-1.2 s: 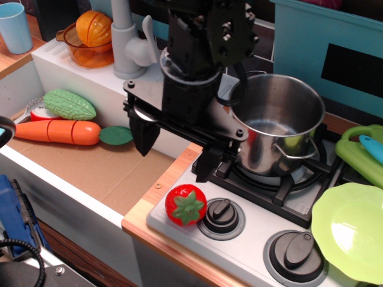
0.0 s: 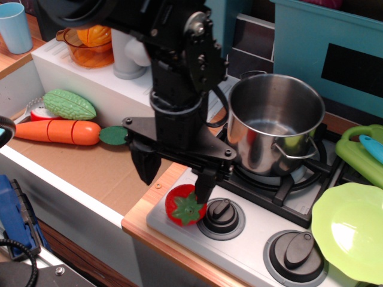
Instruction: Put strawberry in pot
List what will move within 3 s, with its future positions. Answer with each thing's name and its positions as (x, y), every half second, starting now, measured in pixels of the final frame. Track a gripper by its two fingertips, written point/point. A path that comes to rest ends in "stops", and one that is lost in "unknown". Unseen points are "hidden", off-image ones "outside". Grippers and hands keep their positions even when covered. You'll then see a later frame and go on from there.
red toy strawberry: (186, 204) (180, 204) (174, 206) (199, 175) (240, 123) (276, 78) (292, 67)
black robot gripper: (148, 185)/(200, 203) (148, 202)/(198, 218) (149, 216)/(195, 228) (171, 185)/(219, 200) (207, 131)/(259, 152) (239, 85)/(293, 111) (260, 72)/(306, 96)

